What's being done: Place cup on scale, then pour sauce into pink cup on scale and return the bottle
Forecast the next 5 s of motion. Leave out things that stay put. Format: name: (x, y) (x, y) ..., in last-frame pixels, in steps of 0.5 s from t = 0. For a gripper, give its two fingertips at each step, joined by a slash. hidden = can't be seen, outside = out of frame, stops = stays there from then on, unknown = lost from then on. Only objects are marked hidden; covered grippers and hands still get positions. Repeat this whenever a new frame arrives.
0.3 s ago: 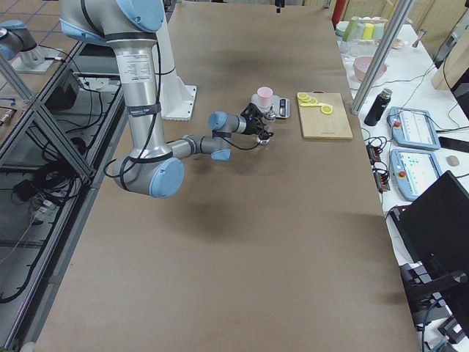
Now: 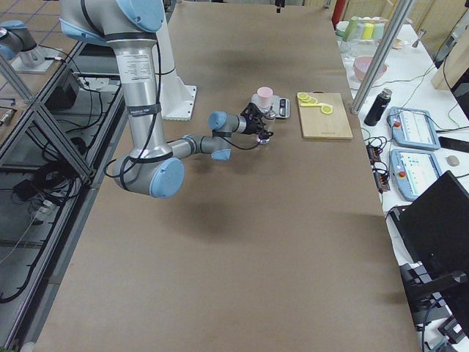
robot's right gripper: (266, 126)/(272, 134) (265, 124)/(273, 134) (263, 124)/(273, 136) (263, 126)/(272, 138) (261, 128)/(269, 140) (255, 127)/(263, 139) (248, 130)/(256, 143) (244, 141)/(253, 154) (261, 152)/(270, 167) (291, 166)/(300, 183) (312, 176)/(320, 196)

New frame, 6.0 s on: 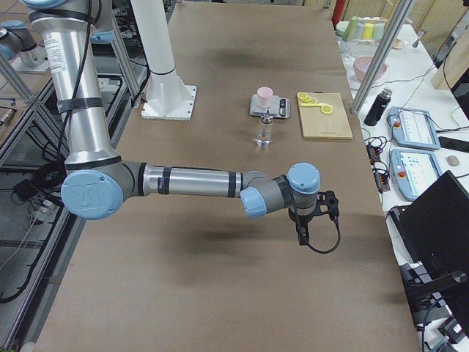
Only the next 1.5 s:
robot's right gripper: (298, 215)/(302, 239) (285, 238)/(291, 263) (282, 243)/(289, 267) (280, 242)/(286, 266)

